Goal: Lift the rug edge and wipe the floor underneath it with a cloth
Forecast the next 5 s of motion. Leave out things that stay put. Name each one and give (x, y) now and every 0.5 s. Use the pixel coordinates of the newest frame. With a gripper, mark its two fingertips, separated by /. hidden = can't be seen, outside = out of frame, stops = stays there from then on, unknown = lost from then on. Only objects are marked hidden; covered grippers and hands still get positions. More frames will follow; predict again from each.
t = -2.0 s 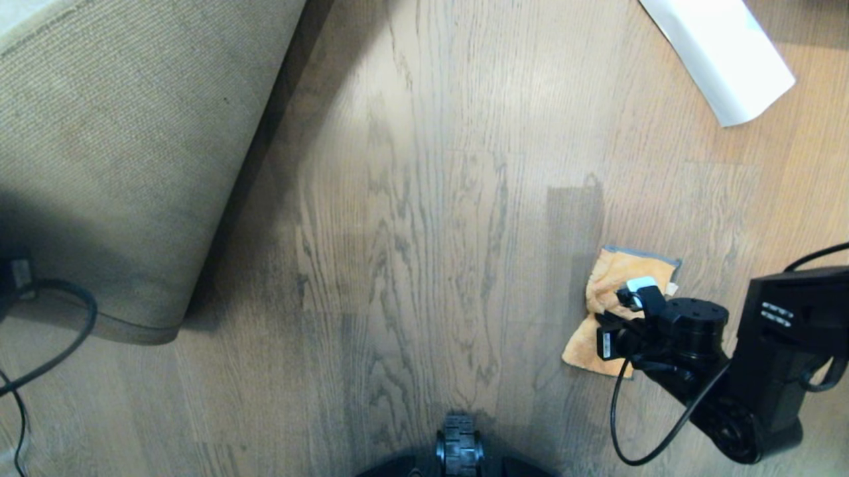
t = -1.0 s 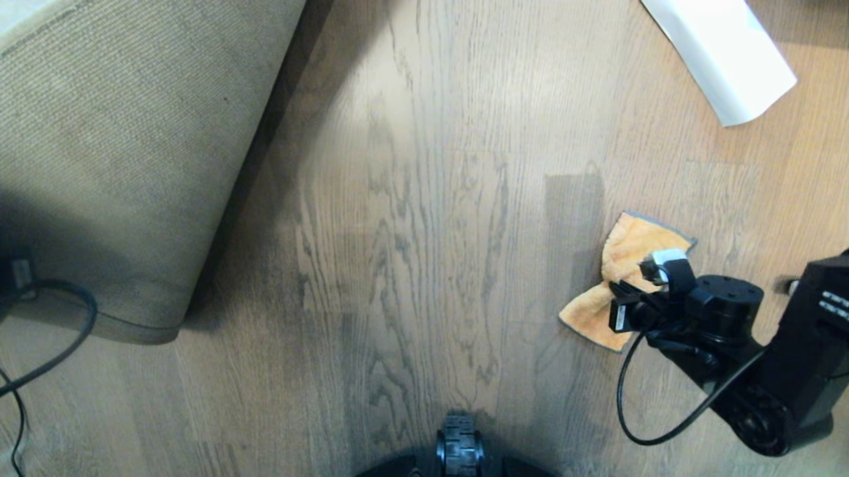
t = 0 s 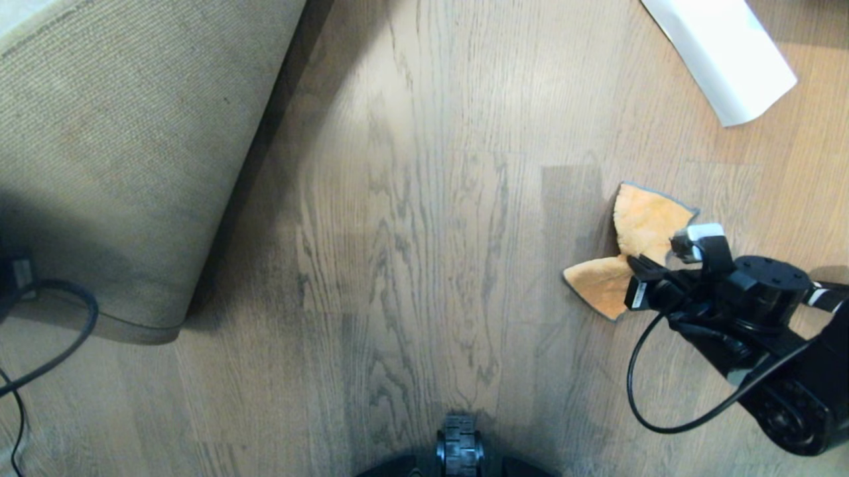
orange cloth: (633, 249) (618, 237) (604, 231) (571, 226) (510, 229) (445, 247) (380, 268) (361, 279) (360, 285) (359, 290) (378, 271)
robot's right gripper: (635, 256)/(637, 256) (618, 243)/(620, 243) (606, 237)/(607, 237) (575, 237)/(576, 237) (519, 244)/(521, 244) (436, 257)/(438, 256) (376, 292)/(378, 291) (355, 306)/(356, 305) (344, 310)/(345, 309) (354, 320)/(356, 319) (401, 290)/(402, 289)

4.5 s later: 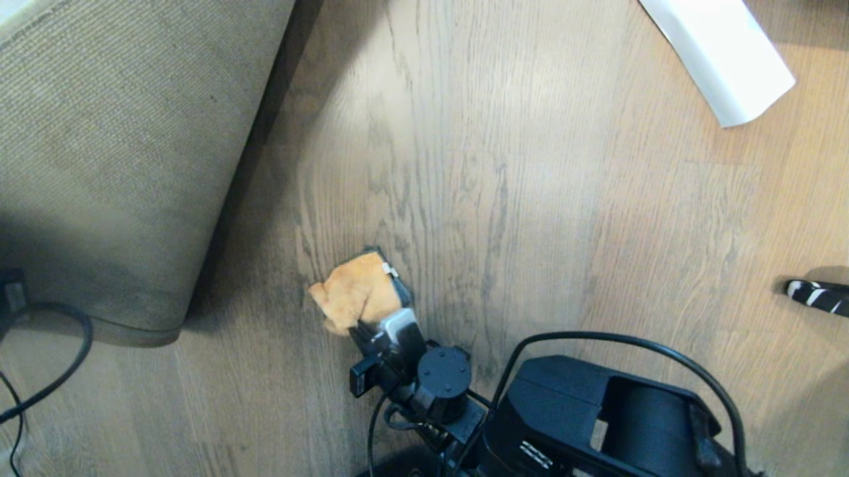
orange cloth: (358, 291) (377, 272) (396, 253) (414, 234) (390, 251) (365, 273) (336, 305) (333, 323) (353, 310) (373, 287) (403, 256)
robot's right gripper: (352, 321)/(354, 320) (398, 292)/(399, 292) (444, 251)/(446, 250) (470, 229)/(471, 228) (423, 254)/(424, 253) (366, 295)/(368, 294) (320, 340)/(322, 338) (327, 356)/(329, 355) (366, 320)/(368, 319) (403, 276)/(404, 275) (454, 233)/(455, 233)

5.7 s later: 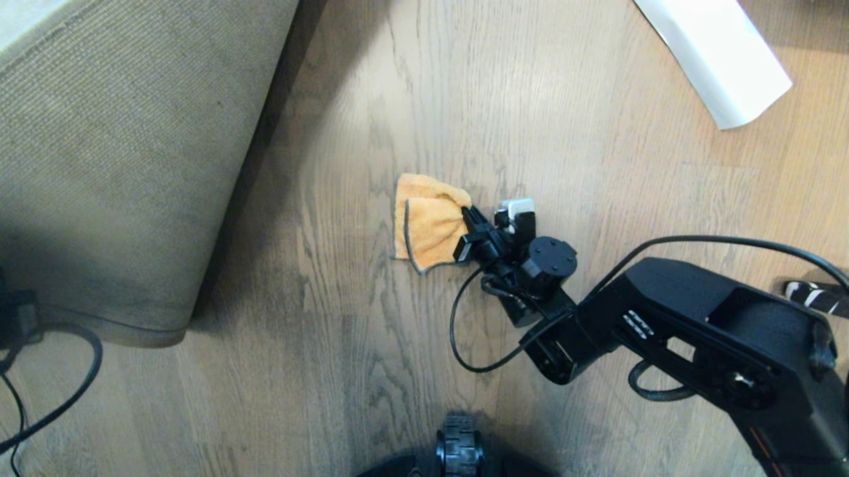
orange cloth: (431, 221) (387, 259) (343, 297) (313, 324) (337, 309) (361, 294) (385, 274) (409, 248) (431, 227) (449, 211) (468, 183)
robot's right gripper: (478, 215)/(480, 215) (377, 272)/(379, 272) (284, 352)/(286, 351) (304, 358)/(306, 357) (352, 322)/(354, 321) (392, 294)/(393, 293) (420, 260)/(421, 260) (457, 224)/(458, 224) (478, 204)/(479, 204) (487, 188)/(488, 188) (505, 163)/(506, 163)

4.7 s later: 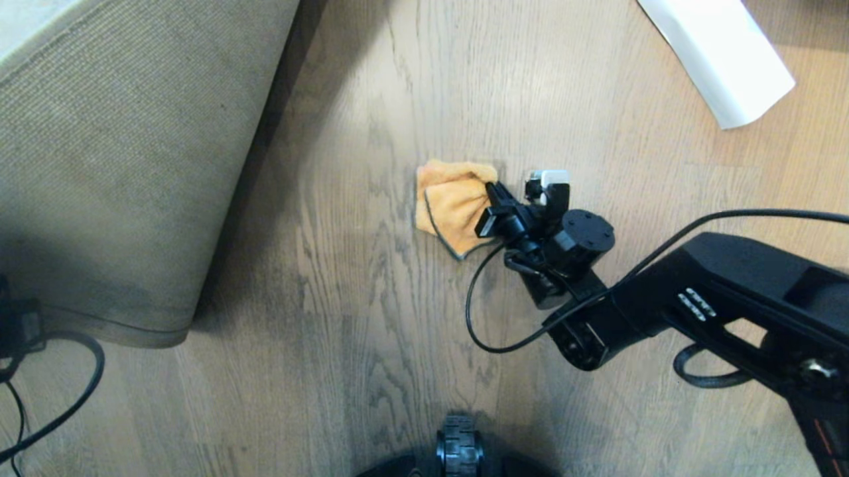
orange cloth: (455, 205) (477, 175) (513, 157) (568, 144) (636, 126) (727, 120) (797, 157) (807, 235) (766, 277) (739, 291) (724, 289)
robot's left gripper: outside outside outside outside outside/(3, 290) outside/(8, 290) outside/(13, 295) stops
robot's right gripper: (492, 180)/(493, 180) (512, 157)/(514, 157) (555, 147)/(556, 147) (617, 132)/(619, 132) (684, 115)/(686, 116) (795, 115)/(798, 115) outside outside (829, 308)/(832, 308) (796, 317)/(798, 317) (769, 315)/(772, 315)

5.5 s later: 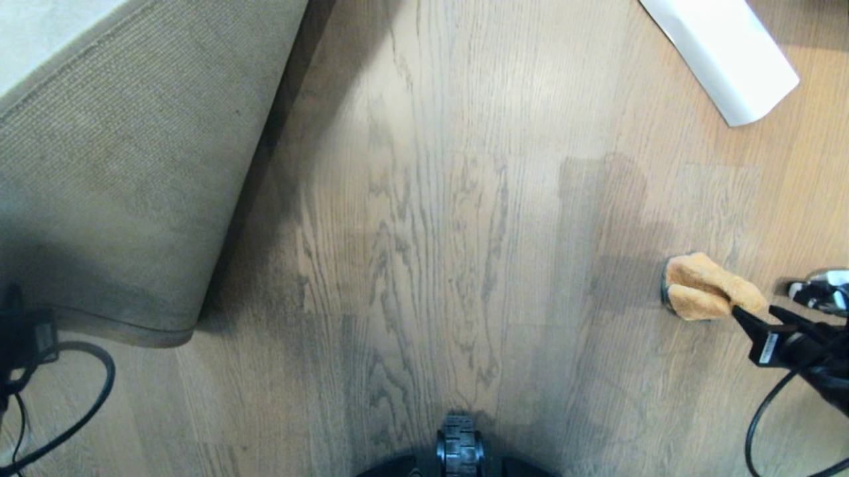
robot's left gripper: outside/(13, 299) outside/(14, 301) outside/(9, 305) outside/(9, 305) outside/(8, 304) outside/(7, 304) outside/(6, 305) outside/(0, 310) stops
robot's right gripper: (740, 309)/(778, 311) (735, 289)/(797, 291) (747, 267)/(823, 269) (773, 269)/(792, 269) (784, 283)/(786, 283) (797, 336)/(798, 335) (835, 441)/(837, 440) outside outside outside outside

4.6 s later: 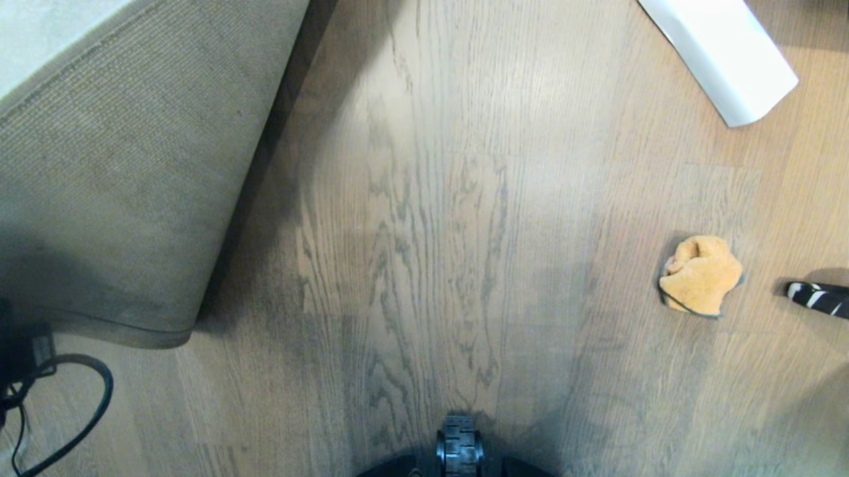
light grey rug: (129, 155) (129, 155) (129, 155) (128, 155) (127, 158) (126, 160) (126, 160) (133, 161) (220, 164) stops
robot's left gripper: outside/(2, 313) outside/(2, 312) outside/(3, 315) outside/(0, 315) outside/(4, 325) outside/(9, 334) outside/(9, 335) outside/(16, 330) outside/(41, 315) outside/(55, 314) outside/(60, 313)

